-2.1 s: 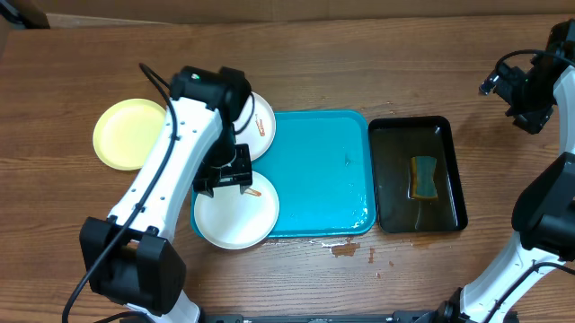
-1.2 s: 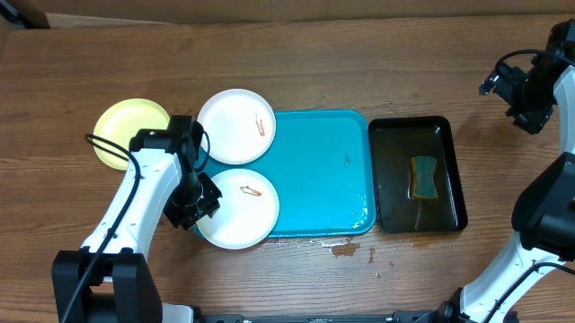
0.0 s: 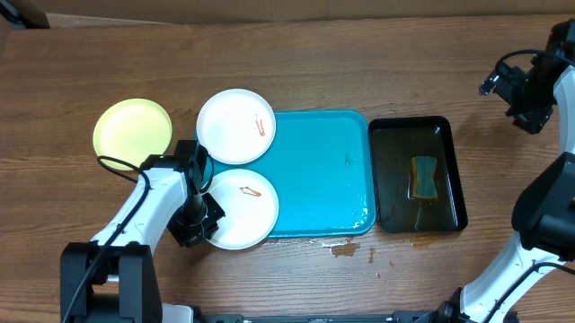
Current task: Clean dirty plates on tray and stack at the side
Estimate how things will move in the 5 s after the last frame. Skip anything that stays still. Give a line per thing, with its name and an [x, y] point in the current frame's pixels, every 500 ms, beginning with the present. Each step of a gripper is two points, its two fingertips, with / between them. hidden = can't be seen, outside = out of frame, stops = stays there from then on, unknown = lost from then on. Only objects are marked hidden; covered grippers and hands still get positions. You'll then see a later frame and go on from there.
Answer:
white plate with sauce smear: [236, 209] [259, 207] [284, 198] [305, 188] [318, 177] [319, 176] [319, 176] [320, 176] [319, 173] [313, 166] [313, 166]
robot's left gripper: [204, 241]/[207, 239] [213, 236]/[213, 236] [233, 223]/[233, 223] [271, 189]/[271, 189] [277, 181]/[279, 181] [258, 159]/[283, 155] [266, 170]/[286, 167] [272, 183]/[288, 181] [280, 175]/[281, 175] [269, 176]/[276, 173] [268, 175]/[278, 172]
robot's right gripper: [479, 95]/[513, 122] [479, 95]/[513, 122] [479, 95]/[513, 122] [479, 95]/[513, 122] [479, 95]/[513, 122] [479, 95]/[513, 122] [479, 95]/[513, 122] [479, 95]/[513, 122] [480, 91]/[515, 118] [465, 85]/[494, 113] [458, 110]/[483, 131]

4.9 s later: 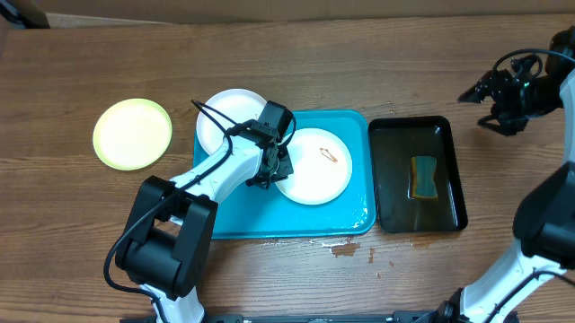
green and yellow sponge: [423, 178] [423, 178] [423, 179] [422, 181] [421, 181] [420, 179] [417, 181] [411, 187] [406, 193] stops
robot's right gripper: [458, 103]/[477, 123] [437, 134]/[468, 149] [405, 169]/[437, 176] [417, 190]/[426, 192] [405, 180]/[436, 187] [404, 166]/[435, 174] [407, 168]/[433, 174] [420, 184]/[421, 184] [398, 191]/[409, 192] [399, 191]/[414, 193] [399, 190]/[422, 193]

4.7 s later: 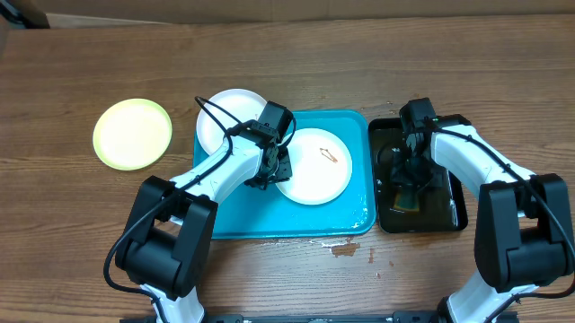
green and yellow sponge: [407, 193] [411, 191] [415, 187] [423, 176] [406, 168] [377, 162] [348, 156] [339, 157] [339, 159] [338, 159] [327, 167]
robot's right gripper: [399, 186]/[417, 189] [406, 194]/[415, 195] [416, 177]/[417, 177] [427, 167]/[427, 167] [427, 166]/[427, 166] [382, 140]/[382, 140] [338, 147]/[338, 147] [335, 156]/[344, 152] [340, 157]/[340, 156] [338, 160]/[338, 160] [328, 169]/[328, 169]

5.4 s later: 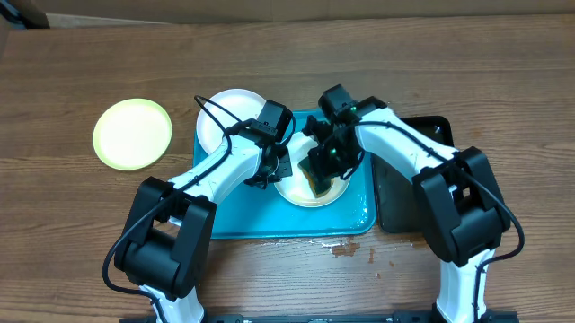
white plate with sauce smear: [312, 169] [312, 169] [312, 169] [312, 169] [313, 169] [310, 160] [303, 137] [340, 122] [397, 128] [432, 133] [438, 125]
green and yellow sponge: [315, 176] [351, 147] [414, 151] [417, 165] [417, 166] [417, 165] [417, 165] [417, 165] [417, 165] [417, 165] hidden
robot's left gripper: [272, 175]/[272, 174] [271, 175]/[273, 174] [268, 177]/[275, 175] [267, 177]/[277, 175] [269, 177]/[276, 176] [271, 163]/[271, 163] [264, 136]/[264, 136] [292, 110]/[293, 110] [355, 121]/[355, 122] [396, 115]/[396, 115] [415, 109]/[415, 109]
robot's right gripper: [316, 180]/[316, 180] [357, 150]/[357, 150] [414, 154]/[414, 154] [407, 168]/[428, 173] [447, 102]/[483, 116] [486, 105]/[527, 129] stops

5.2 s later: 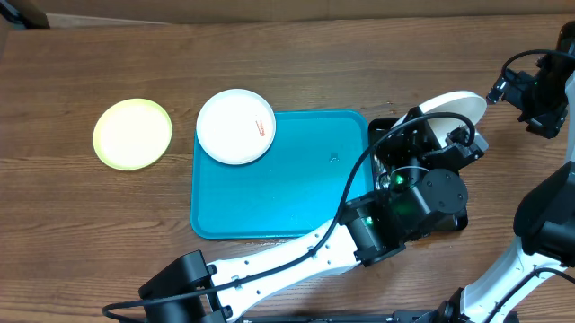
white plate with sauce smear: [440, 121] [339, 112] [238, 103] [143, 103] [127, 122] [124, 123] [128, 129] [132, 133] stops
robot's left gripper: [414, 108]/[414, 109] [378, 116]/[379, 117] [248, 92]/[248, 92] [104, 134]/[104, 134] [99, 152]/[99, 152] [92, 149]/[92, 149] [108, 159]/[121, 135] [186, 135]/[195, 128] [190, 134]/[200, 129] [194, 142]/[200, 138] [197, 140]/[203, 137]

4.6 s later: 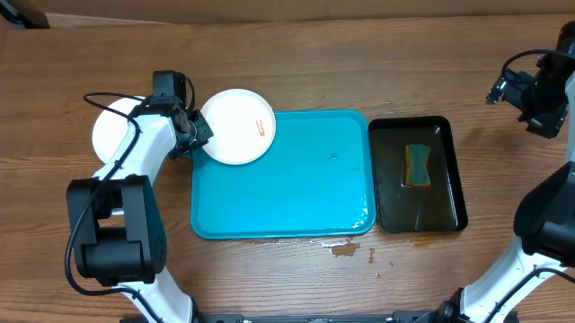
pinkish white plate with sauce streak: [236, 127] [245, 133] [254, 139] [287, 159] stops
green and yellow sponge: [417, 165] [417, 165] [417, 165] [417, 165] [417, 165] [417, 165] [417, 165] [417, 165] [417, 167] [417, 171] [419, 176]
robot's left gripper: [194, 142]/[200, 138] [199, 141]/[203, 139] [223, 159]/[223, 159] [246, 172]/[264, 167] [250, 161]/[250, 161] stops
robot's right gripper: [486, 105]/[527, 129] [487, 105]/[527, 129] [486, 105]/[527, 129] [486, 105]/[527, 129] [486, 105]/[527, 129] [485, 105]/[525, 129] [443, 139]/[465, 149] [411, 158]/[435, 164] [406, 162]/[429, 168] [403, 167]/[434, 175] [412, 185]/[429, 189]

